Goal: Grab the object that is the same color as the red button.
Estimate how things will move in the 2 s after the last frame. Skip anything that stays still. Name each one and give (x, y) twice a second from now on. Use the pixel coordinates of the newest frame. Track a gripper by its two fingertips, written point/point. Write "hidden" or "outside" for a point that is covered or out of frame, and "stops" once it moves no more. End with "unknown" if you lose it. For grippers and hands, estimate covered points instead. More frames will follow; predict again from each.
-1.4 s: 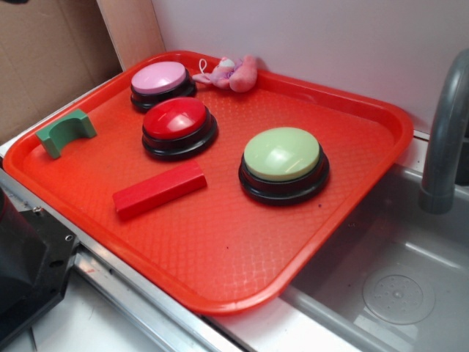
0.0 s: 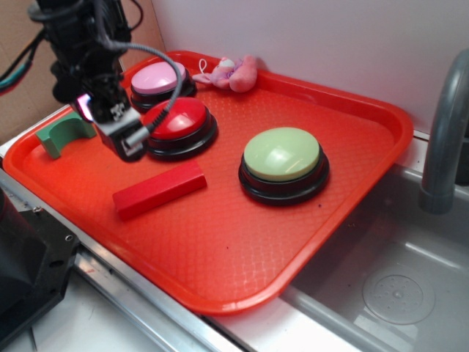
red rectangular block: (160, 191) (160, 192) (161, 193) (158, 194) (150, 133)
robot's right gripper: (102, 119)/(134, 147) (139, 169)/(165, 201) (154, 190)/(177, 218) (159, 196)/(178, 217) (140, 143)/(162, 160)

